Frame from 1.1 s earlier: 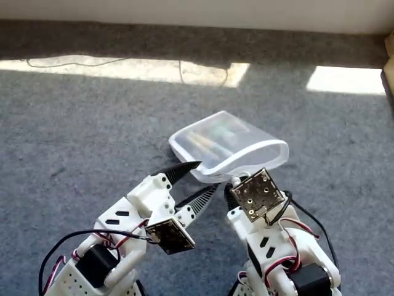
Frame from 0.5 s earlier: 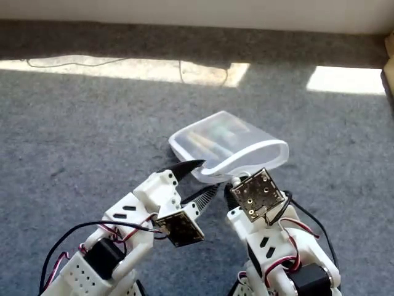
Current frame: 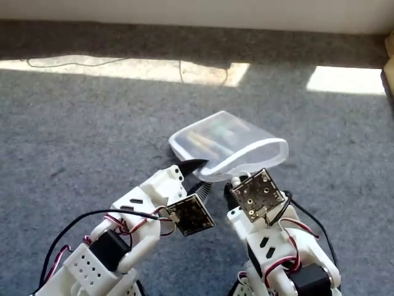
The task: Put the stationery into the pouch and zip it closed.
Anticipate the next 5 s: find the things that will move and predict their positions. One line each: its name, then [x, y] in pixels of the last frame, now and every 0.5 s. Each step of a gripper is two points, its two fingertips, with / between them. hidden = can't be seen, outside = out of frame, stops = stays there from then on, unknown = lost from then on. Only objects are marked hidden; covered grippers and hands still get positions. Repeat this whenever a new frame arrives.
translucent zipper pouch: [227, 146] [217, 149] [211, 150] [208, 154] [207, 153] [194, 138] [149, 119] [131, 113] [143, 124] [161, 153] [164, 160]
left gripper: [209, 160]/[213, 178] [204, 167]/[204, 179] [198, 168]/[198, 179] [198, 172]/[198, 183] [196, 171]/[197, 182] [176, 154]/[178, 165] [137, 133]/[142, 145] [126, 127]/[132, 139] [136, 131]/[161, 147] [126, 144]/[164, 159] [112, 154]/[150, 163]
right gripper: [231, 179]/[237, 176] [235, 168]/[242, 164] [257, 147]/[264, 144] [286, 137]/[294, 134] [284, 138]/[300, 132] [251, 155]/[277, 143] [229, 160]/[255, 146] [226, 157]/[237, 150] [226, 157]/[233, 153] [236, 155]/[242, 152] [241, 163]/[247, 160]

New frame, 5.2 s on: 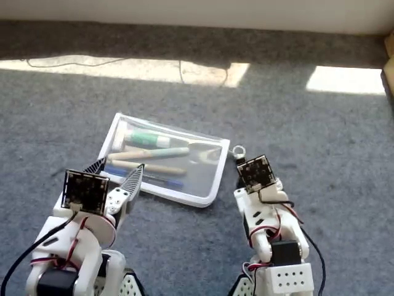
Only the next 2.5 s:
left gripper: [106, 157]/[144, 164] [115, 170]/[142, 177] [122, 183]/[137, 189] [125, 188]/[135, 192] [124, 192]/[133, 195] [123, 196]/[132, 198]
right gripper: [242, 168]/[249, 165] [249, 180]/[259, 176] [255, 186]/[263, 184] [261, 189]/[269, 188] [262, 192]/[269, 192] [262, 196]/[269, 195]

